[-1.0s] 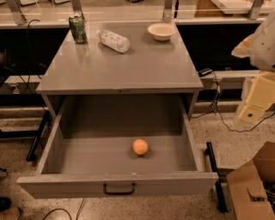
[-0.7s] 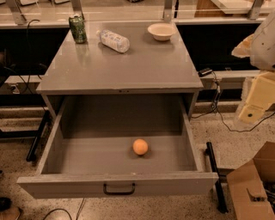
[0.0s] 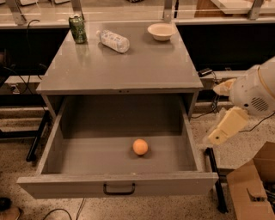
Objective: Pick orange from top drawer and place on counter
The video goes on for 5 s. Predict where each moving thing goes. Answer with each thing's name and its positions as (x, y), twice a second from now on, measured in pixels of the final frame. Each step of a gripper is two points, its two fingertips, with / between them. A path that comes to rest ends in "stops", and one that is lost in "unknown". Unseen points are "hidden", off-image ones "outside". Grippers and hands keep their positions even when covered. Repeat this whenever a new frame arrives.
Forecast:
orange: (140, 147) (140, 147) (140, 147) (140, 147) (140, 147) (140, 147) (140, 147) (140, 147) (140, 147) (148, 135) (156, 122)
robot gripper: (205, 141)/(214, 89) (183, 143)/(199, 98) (175, 146)/(193, 102) (172, 150)/(188, 105) (165, 156)/(176, 111) (154, 161)/(164, 117) (146, 161)/(154, 124) (139, 160)/(145, 131) (132, 159)/(136, 138) (140, 144)/(143, 127) (148, 129)/(150, 115)

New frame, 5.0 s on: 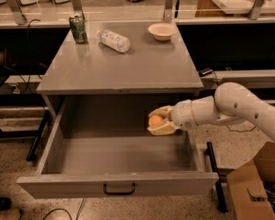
orange: (156, 122) (158, 107) (159, 92) (160, 78) (159, 67) (157, 56) (154, 56) (151, 60) stops
robot gripper: (148, 129)/(150, 115) (150, 115)/(151, 100) (151, 100)/(152, 85) (152, 86)/(153, 71) (150, 74)/(153, 61) (149, 62)/(153, 50) (146, 61)/(150, 50) (143, 65)/(148, 54) (141, 66)/(147, 55) (140, 72)/(151, 51) (144, 73)/(159, 46)

